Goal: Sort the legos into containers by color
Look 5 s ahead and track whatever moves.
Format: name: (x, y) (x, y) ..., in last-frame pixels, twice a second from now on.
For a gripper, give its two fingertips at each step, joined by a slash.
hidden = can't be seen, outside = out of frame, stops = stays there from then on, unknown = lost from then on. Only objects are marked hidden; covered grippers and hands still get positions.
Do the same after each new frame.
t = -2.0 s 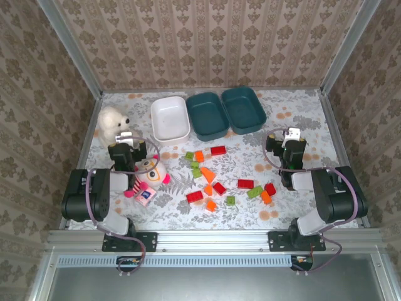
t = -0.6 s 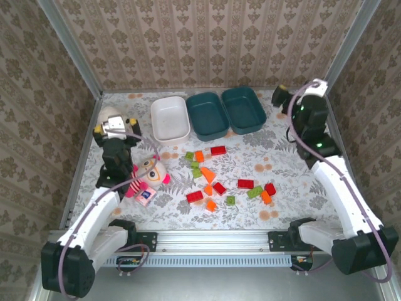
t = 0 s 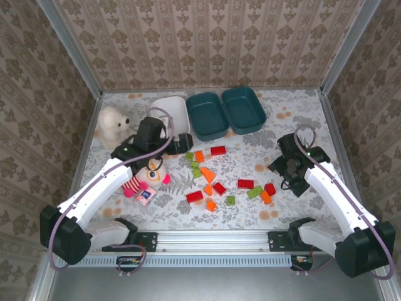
small red lego: (270, 189) (270, 189) (270, 190) (262, 158) (243, 123) (240, 118) stops
robot's left gripper: (168, 142)/(189, 140) (189, 157)/(206, 158) (189, 156)/(206, 157) (185, 153)/(203, 152) (170, 131)/(186, 122) (175, 131)/(190, 123) (185, 137)/(199, 132) (188, 159)/(200, 157) (188, 164)/(200, 163) (189, 165)/(200, 165) (191, 164)/(198, 164)
robot's right gripper: (276, 171)/(293, 188) (267, 178)/(278, 195) (266, 185)/(273, 198) (265, 162)/(271, 170) (238, 115)/(246, 120) (239, 114)/(247, 118) (236, 107)/(249, 113) (234, 117)/(249, 123) (236, 141)/(249, 146) stops

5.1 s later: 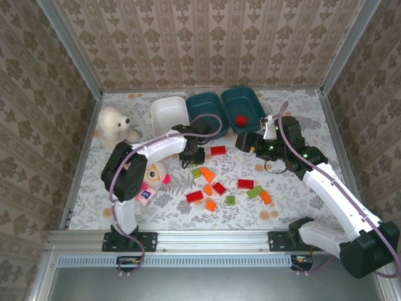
small green lego: (194, 163) hidden (168, 126) (170, 129) (170, 129) hidden hidden (170, 129) stops
orange lego: (266, 198) (266, 198) (266, 198) (266, 198) (266, 198) (265, 198) (264, 197) (231, 141) (209, 124) stops
robot's left gripper: (191, 161)/(197, 162) (170, 126)/(177, 125) (165, 127)/(171, 126) (166, 130)/(175, 127) (169, 119)/(181, 116) (172, 130)/(185, 127) (173, 134)/(186, 131) (169, 166)/(182, 164) (168, 175)/(180, 174) (167, 176)/(179, 176) (174, 179)/(184, 180)
robot's right gripper: (235, 142)/(248, 147) (233, 145)/(246, 150) (235, 154)/(250, 159) (252, 183)/(271, 186) (258, 200)/(276, 201) (260, 199)/(270, 199) (263, 195)/(268, 196) (227, 139)/(232, 140) (208, 123)/(212, 123) (204, 125)/(215, 126) (205, 110)/(217, 112)

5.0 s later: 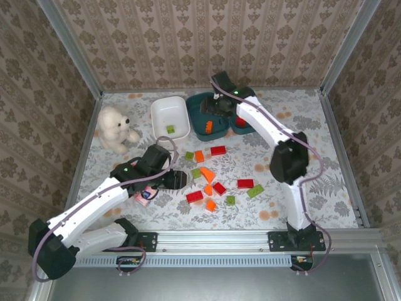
small green lego: (189, 156) hidden hidden hidden (189, 156) hidden hidden hidden hidden (176, 131) (180, 134)
robot's left gripper: (173, 179)/(184, 180) (222, 180)/(229, 185) (209, 184)/(220, 189) (182, 171)/(195, 169) (178, 157)/(189, 156) (180, 157)/(192, 159) (184, 155)/(194, 158) (186, 155)/(192, 157) (169, 122)/(175, 122) (173, 130)/(179, 130) (173, 133)/(182, 132)
robot's right gripper: (205, 110)/(217, 112) (243, 131)/(256, 135) (267, 148)/(281, 154) (262, 152)/(276, 157) (261, 154)/(274, 160) (258, 153)/(272, 158) (257, 152)/(271, 157) (255, 150)/(268, 155) (235, 146)/(248, 148) (232, 144)/(245, 146) (222, 153)/(236, 154)

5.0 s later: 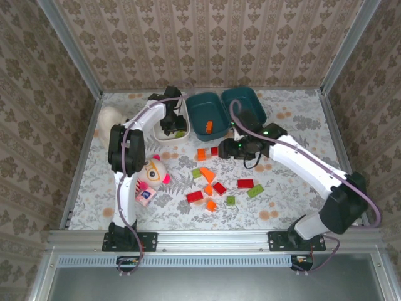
long curved orange lego: (208, 174) (208, 175) hidden hidden hidden (215, 125) stops
robot's left gripper: (173, 133)/(182, 132) (160, 128)/(172, 124) (152, 149)/(164, 143) (163, 156)/(175, 152) (170, 167)/(183, 164) (169, 165)/(182, 163) (171, 166)/(184, 164) (192, 160)/(202, 162) (237, 189)/(246, 195) (241, 195)/(251, 202) (244, 190)/(255, 199)
robot's right gripper: (222, 154)/(235, 154) (202, 176)/(214, 170) (206, 177)/(215, 170) (209, 174)/(215, 170) (210, 116)/(217, 115) (215, 124)/(221, 123) (212, 121)/(223, 120) (229, 109)/(242, 110) (274, 145)/(289, 150) (290, 148)/(306, 154) (290, 148)/(306, 155)

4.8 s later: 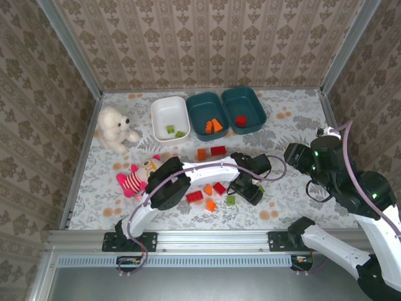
long green lego: (255, 191) hidden hidden hidden hidden hidden hidden (179, 123) hidden hidden (179, 123)
long red lego: hidden hidden hidden hidden (248, 177) (248, 177) (248, 177) (248, 177) (248, 177) (248, 177) (246, 117)
robot's left gripper: (241, 193)/(253, 201) (245, 190)/(255, 199) (247, 190)/(255, 199) (250, 192)/(254, 197) (234, 165)/(239, 169) (178, 127)/(184, 127) (176, 120)/(181, 118) (173, 125)/(184, 121) (170, 112)/(183, 106) (174, 129)/(187, 125) (187, 159)/(201, 158)
robot's right gripper: (290, 148)/(306, 155) (290, 148)/(306, 155) (289, 148)/(305, 154) (289, 148)/(305, 154) (286, 144)/(302, 151) (251, 144)/(266, 149) (239, 155)/(256, 159) (238, 164)/(259, 168) (238, 175)/(259, 179) (243, 174)/(255, 177) (243, 105)/(255, 112)

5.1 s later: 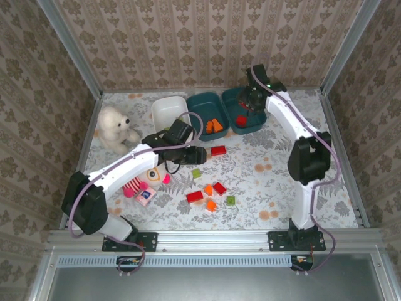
long red lego: (245, 105) (243, 110) (242, 118) stops
small green lego: (231, 200) (231, 200) (231, 200) (231, 200) (231, 200) (231, 200) (231, 201) (231, 201) hidden hidden (169, 124)
robot's left gripper: (189, 158)/(202, 158) (184, 155)/(198, 155) (182, 155)/(197, 155) (164, 146)/(180, 145) (186, 165)/(199, 168) (220, 191)/(232, 196) (224, 202)/(238, 205) (228, 202)/(236, 203) (222, 166)/(229, 167) (173, 122)/(179, 120) (165, 126)/(171, 124)
robot's right gripper: (243, 100)/(253, 107) (241, 106)/(251, 112) (237, 114)/(253, 121) (244, 78)/(261, 86) (241, 161)/(258, 163) (272, 164)/(291, 168) (278, 163)/(298, 167) (278, 165)/(298, 168) (273, 162)/(293, 166) (242, 151)/(262, 153) (239, 143)/(258, 146)

